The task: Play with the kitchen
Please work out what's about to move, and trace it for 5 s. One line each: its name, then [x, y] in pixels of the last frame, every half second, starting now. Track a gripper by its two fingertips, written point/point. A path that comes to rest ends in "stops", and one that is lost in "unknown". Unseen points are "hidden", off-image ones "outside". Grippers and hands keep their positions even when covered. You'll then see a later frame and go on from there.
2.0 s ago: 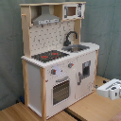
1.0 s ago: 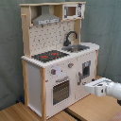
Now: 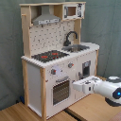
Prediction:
white robot gripper: [73, 82]/[82, 78] [67, 78]/[77, 74] [62, 75]/[72, 72] [58, 76]/[68, 72] [55, 75]/[64, 72] [53, 73]/[60, 71] [51, 72]/[56, 70] [52, 72]/[56, 71] [52, 72]/[56, 71] [52, 71]/[55, 72] [52, 71]/[55, 73]

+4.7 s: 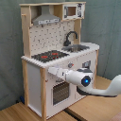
white robot gripper: [52, 71]/[55, 72] [52, 71]/[55, 73] [52, 71]/[55, 73] [52, 71]/[55, 74] [52, 71]/[55, 74] [52, 69]/[55, 76] [52, 71]/[57, 78] [54, 73]/[59, 80] [58, 75]/[64, 82] [60, 73]/[67, 79] [62, 71]/[69, 76]

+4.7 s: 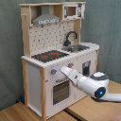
white robot gripper: [61, 72]/[68, 78] [62, 71]/[69, 76] [62, 70]/[70, 73] [62, 69]/[71, 70] [62, 67]/[71, 66] [63, 61]/[72, 60] [64, 55]/[73, 53] [67, 50]/[75, 48] [70, 45]/[78, 42] [73, 39]/[81, 37] [75, 35]/[83, 33]

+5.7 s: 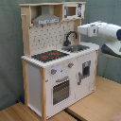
white robot gripper: [76, 31]/[84, 29] [75, 29]/[83, 27] [73, 28]/[81, 26] [74, 24]/[82, 22] [73, 19]/[81, 18] [71, 16]/[79, 15] [69, 16]/[77, 15] [66, 15]/[74, 15] [64, 15]/[72, 14] [63, 14]/[70, 14] [64, 14]/[67, 13]

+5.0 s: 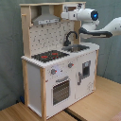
white toy microwave door: [73, 11] [74, 11] [74, 11] [75, 11] [77, 12] [78, 12] stops
white robot gripper: [64, 14]/[67, 13] [66, 14]/[69, 13] [68, 14]/[71, 13] [70, 14]/[73, 13] [72, 14]/[75, 13] [74, 14]/[77, 13] [74, 13]/[80, 13] [75, 12]/[82, 12] [77, 8]/[84, 9] [78, 4]/[85, 6] [77, 3]/[83, 6]

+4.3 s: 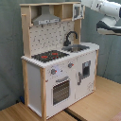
white robot gripper: [78, 4]/[85, 6] [78, 3]/[84, 6] [77, 2]/[83, 6] [75, 2]/[81, 6] [73, 3]/[79, 8] [71, 4]/[77, 9] [69, 5]/[74, 12] [68, 6]/[74, 14] [68, 8]/[73, 16] [69, 10]/[73, 18] [69, 11]/[73, 19]

